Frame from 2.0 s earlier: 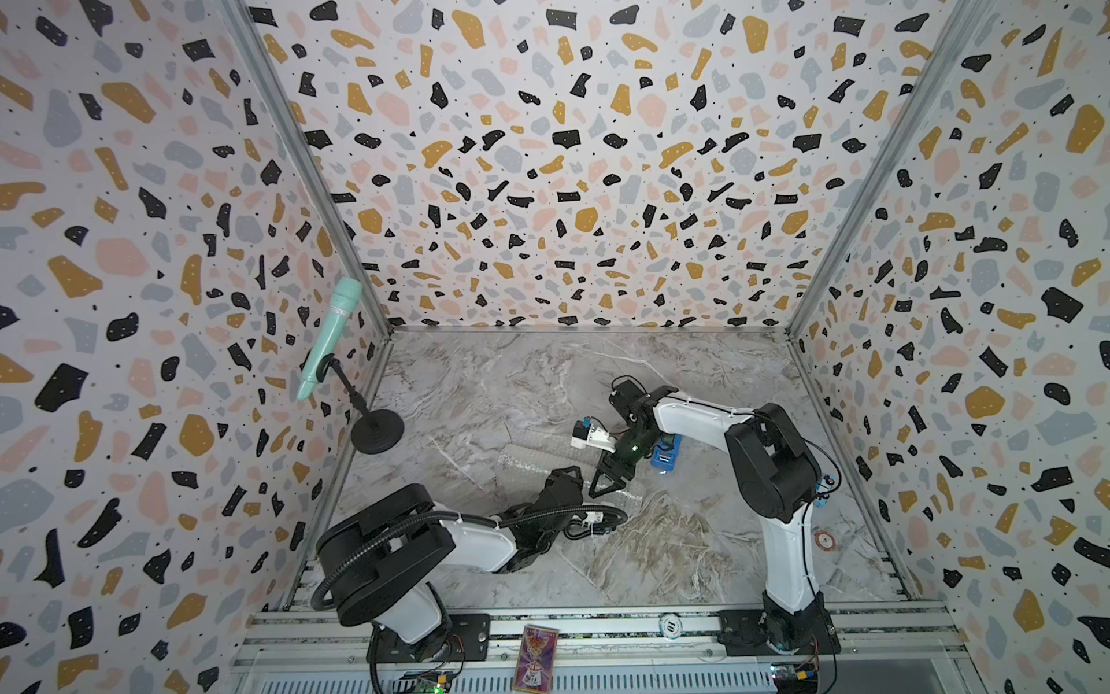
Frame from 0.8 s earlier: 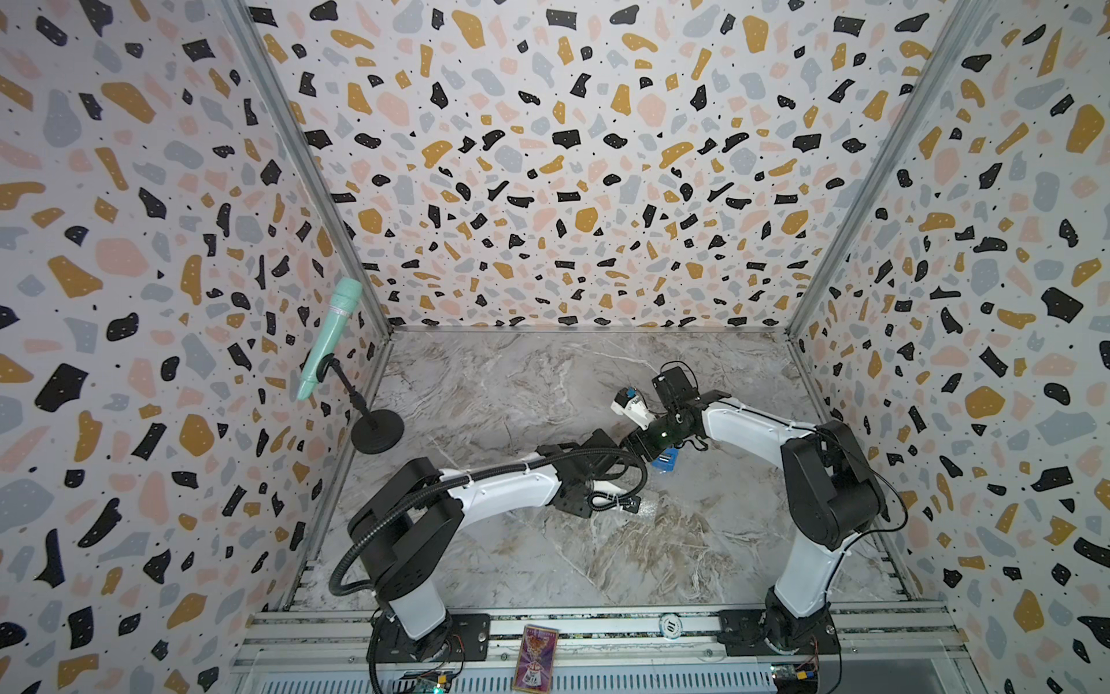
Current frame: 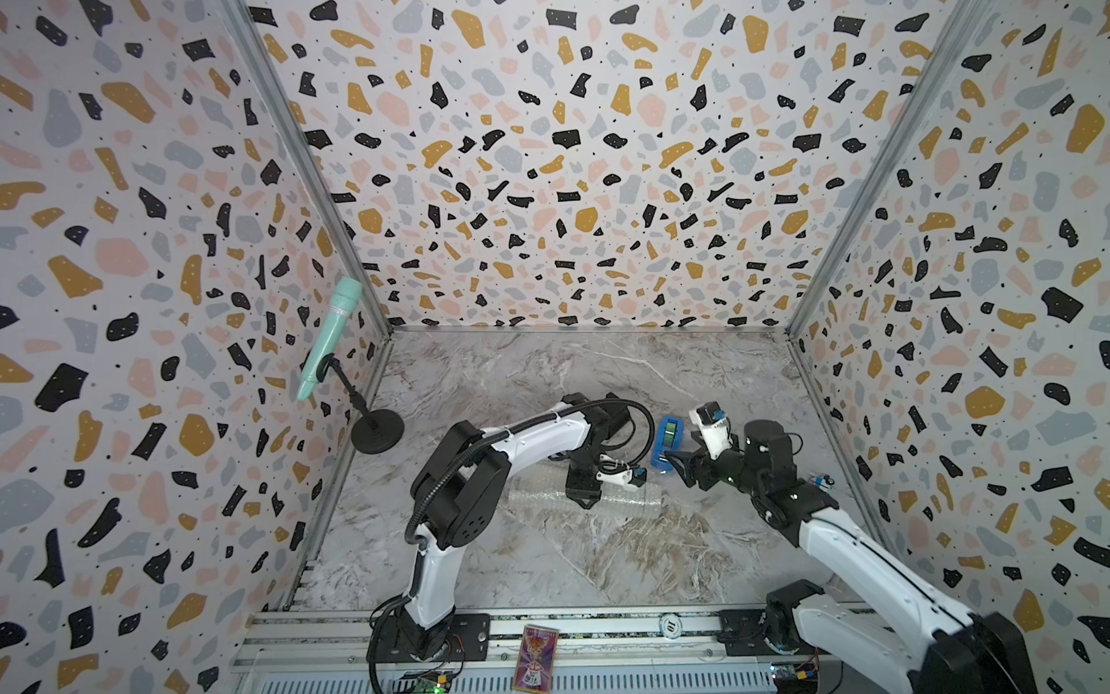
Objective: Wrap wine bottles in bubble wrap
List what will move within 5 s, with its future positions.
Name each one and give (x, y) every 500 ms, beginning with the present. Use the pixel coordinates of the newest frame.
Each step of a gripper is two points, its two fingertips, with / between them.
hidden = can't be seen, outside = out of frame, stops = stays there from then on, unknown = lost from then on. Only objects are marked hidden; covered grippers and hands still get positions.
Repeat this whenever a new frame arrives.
bubble-wrapped bottle: (585, 494) (585, 494) (585, 494) (585, 494) (587, 492) (591, 486) (597, 464) (597, 445) stops
left gripper: (590, 508)/(576, 501) (590, 514)/(578, 506) (591, 507)/(577, 501) (584, 478)/(567, 491) (583, 471)/(568, 497) (594, 489)/(585, 511) (594, 469)/(589, 488) (587, 441)/(584, 459) (585, 432)/(580, 452) (606, 439)/(601, 459) (653, 459)/(646, 477)
right gripper: (664, 456)/(687, 482) (642, 476)/(650, 524) (643, 465)/(656, 509) (637, 459)/(661, 482) (622, 472)/(647, 487) (620, 480)/(645, 492) (613, 473)/(635, 483) (604, 459)/(625, 469) (606, 454)/(626, 465) (629, 452)/(645, 463) (668, 449)/(677, 458)

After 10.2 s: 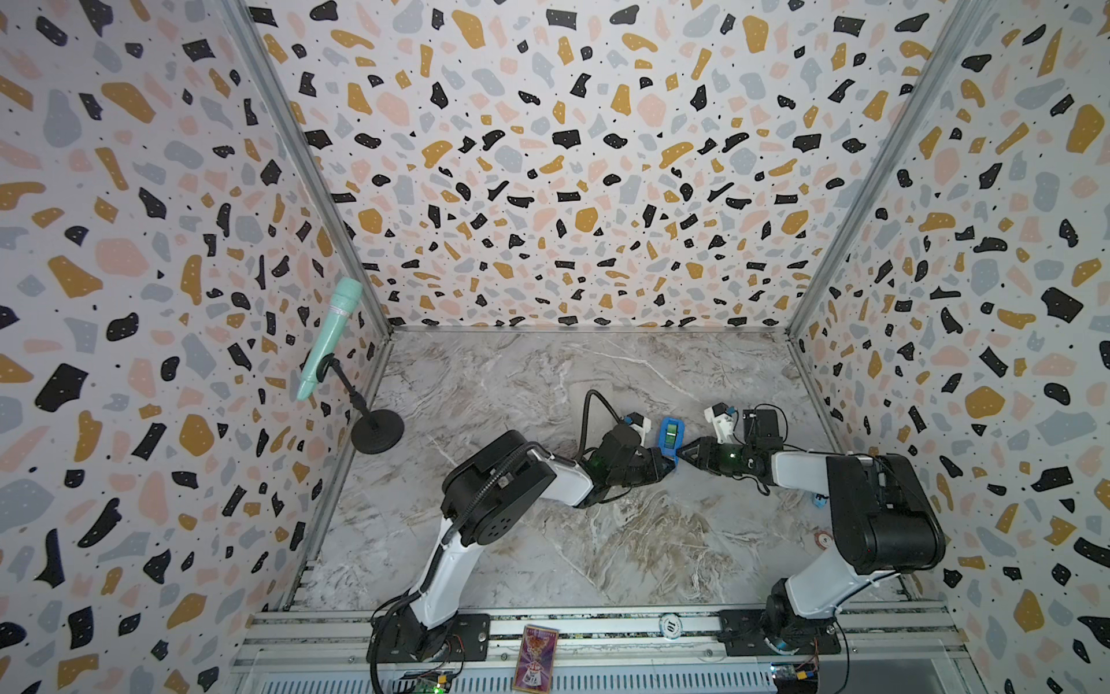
left gripper: (675, 465)/(666, 475) (671, 463)/(663, 474) (675, 456)/(666, 467) (671, 467)/(663, 477) (668, 479)/(659, 491) (668, 484)/(659, 494) (668, 484)/(659, 494) (666, 487)/(658, 497) (664, 491)/(656, 499) (671, 486)/(663, 500) (609, 426)/(601, 448)
right gripper: (676, 451)/(683, 458) (671, 453)/(678, 460) (671, 451)/(678, 458) (669, 448)/(676, 456) (669, 446)/(676, 455) (682, 430)/(690, 442) (666, 458)/(674, 468) (660, 469)/(669, 479) (658, 477)/(666, 485) (671, 448)/(680, 462) (644, 456)/(662, 478)

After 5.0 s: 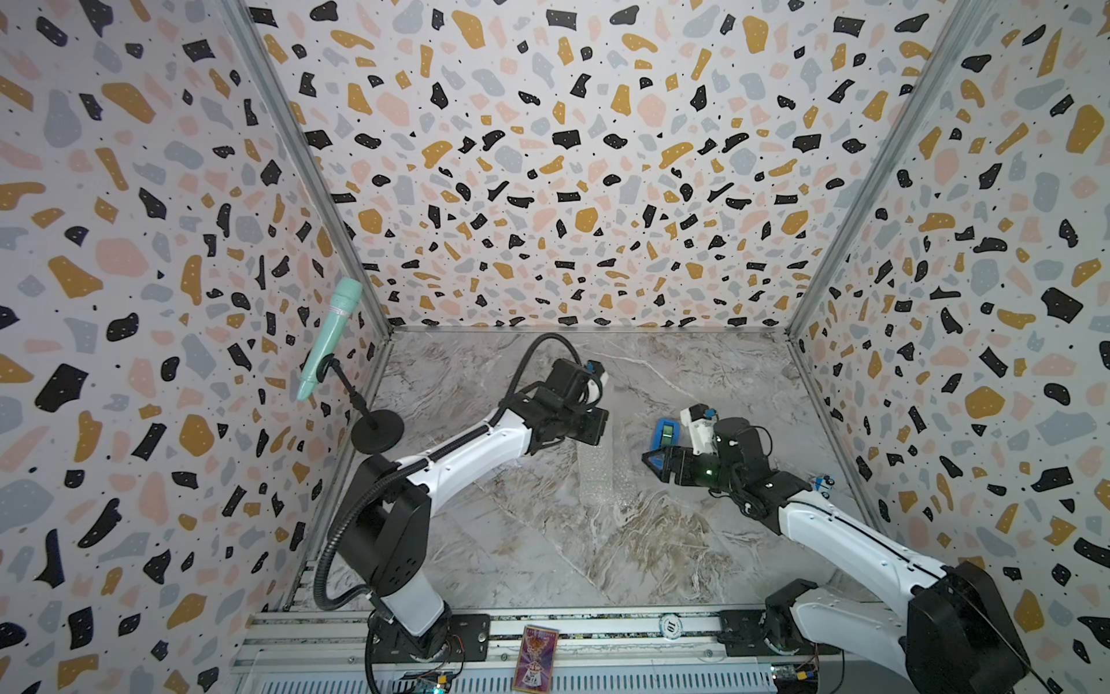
bubble-wrapped bottle: (595, 441) (595, 441) (595, 441) (595, 441) (595, 441) (593, 441) (591, 443) (589, 449) (584, 457) (576, 469) (572, 474)
left gripper: (605, 422)/(597, 444) (560, 419)/(554, 445) (558, 421)/(551, 448) (557, 420)/(550, 448) (557, 422)/(550, 449) (559, 421)/(552, 448) (566, 424)/(560, 449) (557, 425)/(553, 449) (528, 417)/(526, 439) (536, 409)/(533, 418) (545, 434)/(539, 440)
right gripper: (642, 456)/(661, 479) (588, 449)/(602, 466) (588, 445)/(596, 461) (595, 429)/(604, 449) (594, 427)/(607, 442) (586, 437)/(601, 448) (581, 438)/(595, 450) (575, 439)/(586, 455) (561, 444)/(570, 465) (547, 475)/(565, 497) (560, 487)/(583, 507)

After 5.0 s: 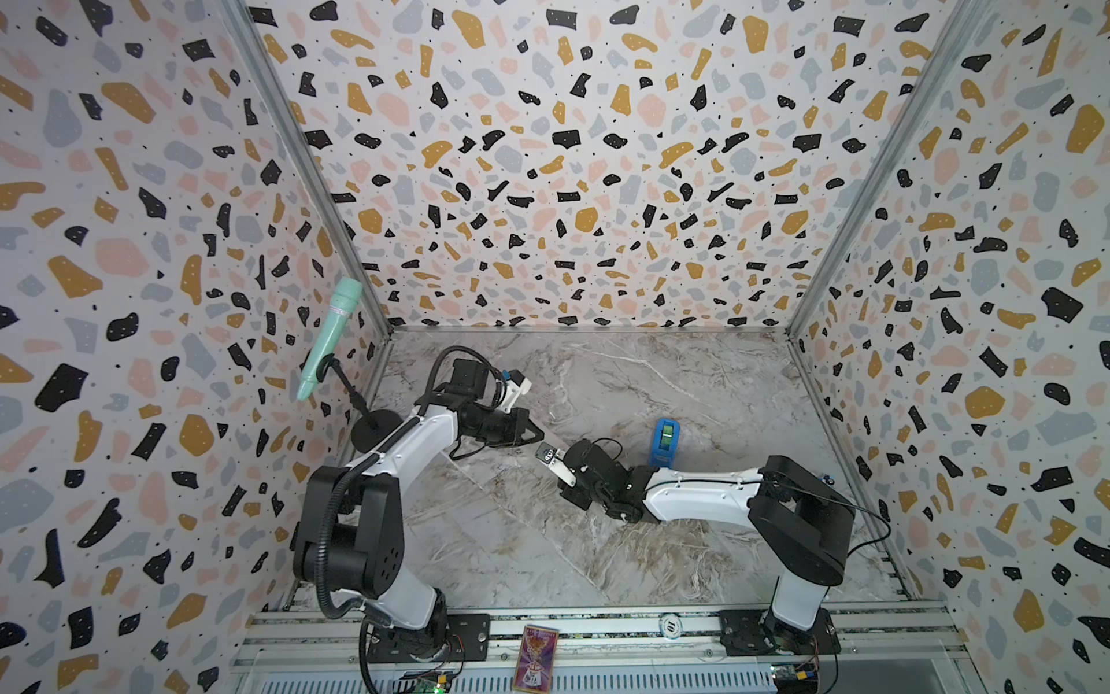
left gripper: (545, 434)/(539, 439) (546, 441)/(541, 448) (553, 448)/(546, 456) (552, 457)/(547, 465) (552, 463)/(548, 470) (552, 462)/(549, 468) (553, 456)/(550, 463) (555, 441)/(550, 449) (558, 444)/(552, 452) (560, 462)/(555, 468) (555, 462)/(552, 468)

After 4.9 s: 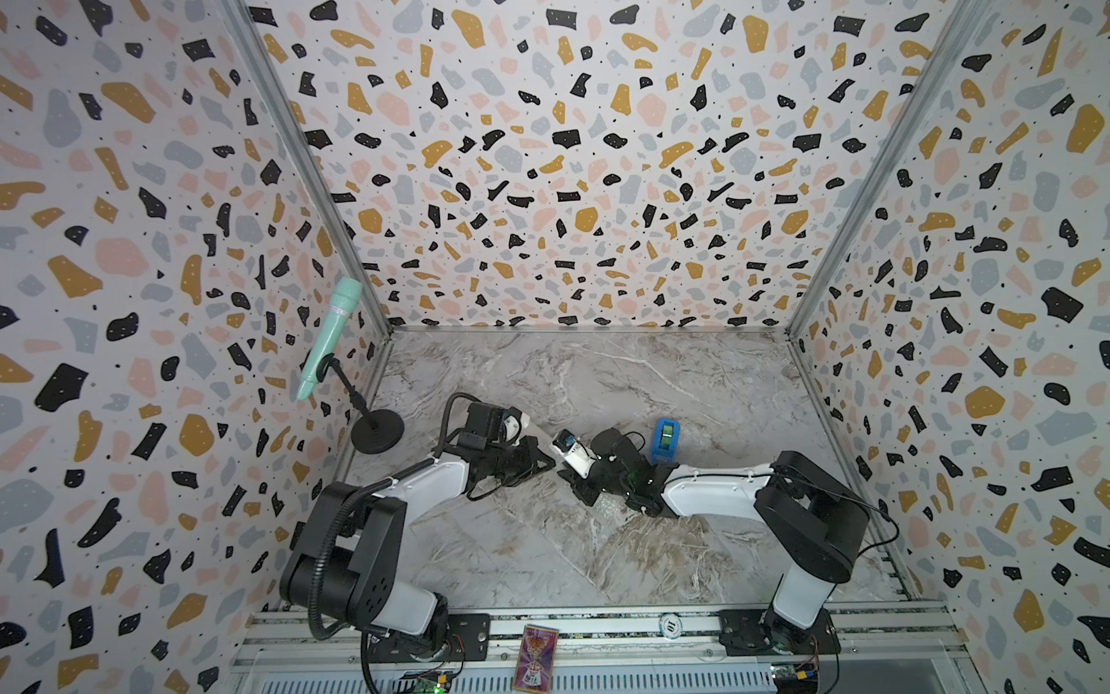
left gripper: (555, 462)/(552, 468) (555, 462)/(552, 468) (555, 462)/(552, 468) (555, 462)/(552, 468) (555, 462)/(552, 468) (554, 462)/(550, 468) (553, 462)/(550, 468) (547, 459)/(543, 466) (549, 446)/(544, 455) (556, 431)/(549, 442) (564, 439)/(557, 449)
right gripper: (565, 481)/(590, 505) (560, 479)/(590, 507) (559, 483)/(591, 508) (554, 476)/(589, 499) (548, 453)/(580, 473) stops

